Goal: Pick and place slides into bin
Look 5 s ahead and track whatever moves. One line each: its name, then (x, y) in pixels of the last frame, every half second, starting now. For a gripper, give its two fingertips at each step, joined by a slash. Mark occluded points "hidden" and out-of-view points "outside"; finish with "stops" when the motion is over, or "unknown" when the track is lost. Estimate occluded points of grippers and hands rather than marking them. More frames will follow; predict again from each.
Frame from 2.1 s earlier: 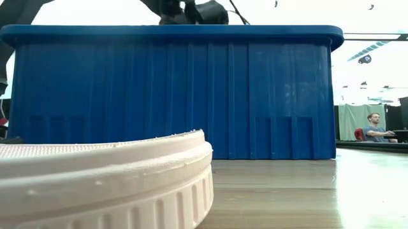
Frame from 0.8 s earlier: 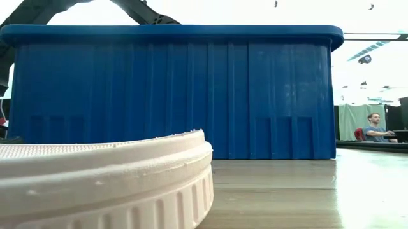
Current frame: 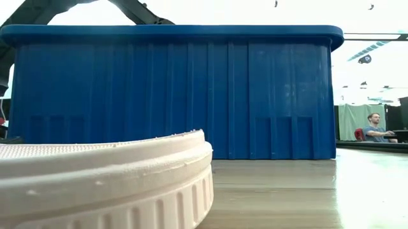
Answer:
black robot gripper: (193, 118)/(180, 118) (196, 102)/(185, 102) (210, 54)/(201, 54) (213, 20)/(205, 21) (204, 6)/(196, 6) (179, 2)/(167, 3) outside outside outside outside outside

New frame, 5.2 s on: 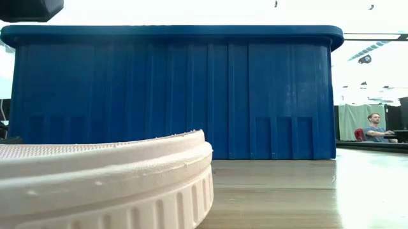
pink slide sandal: (99, 183) (99, 183) (98, 182) (94, 172) (86, 138) (65, 69) (70, 63) (170, 27) hidden hidden hidden

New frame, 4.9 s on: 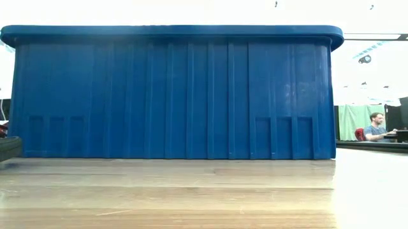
black robot gripper: outside (194, 13)/(189, 14) (201, 41)/(196, 43) (201, 57)/(196, 59) (204, 67)/(199, 68) (207, 83)/(202, 84) (204, 99)/(199, 100) (204, 102)/(198, 103) (204, 99)/(194, 100) (204, 100)/(193, 101) (203, 101)/(192, 102)

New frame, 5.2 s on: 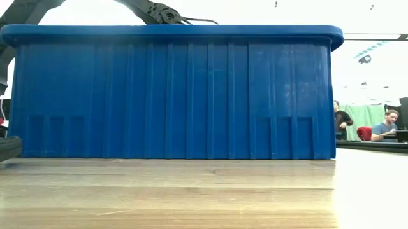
black robot gripper: (203, 102)/(191, 103) (204, 92)/(193, 94) (203, 89)/(191, 90) (201, 75)/(189, 76) (199, 60)/(187, 62) (196, 54)/(185, 56) (190, 38)/(178, 39) (179, 15)/(178, 25) (153, 8)/(136, 10) outside outside

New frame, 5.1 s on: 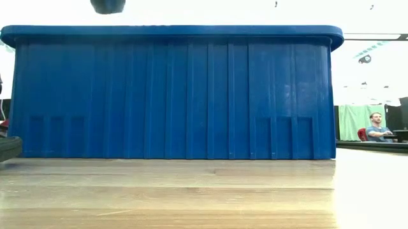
black slide sandal: (9, 148) (9, 148) (9, 148) (9, 148) (9, 148) (9, 148) (9, 148) (10, 149) (12, 150) (14, 145) (16, 119)

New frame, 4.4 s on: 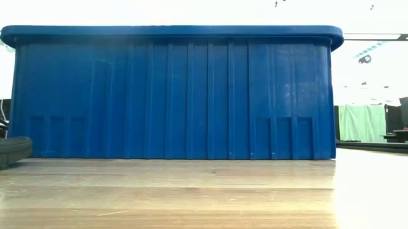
black slide sandal: (13, 151) (15, 124) (35, 90) (127, 27) (176, 1) (188, 3) (191, 5) (195, 3) (196, 3) (201, 4) (210, 4)

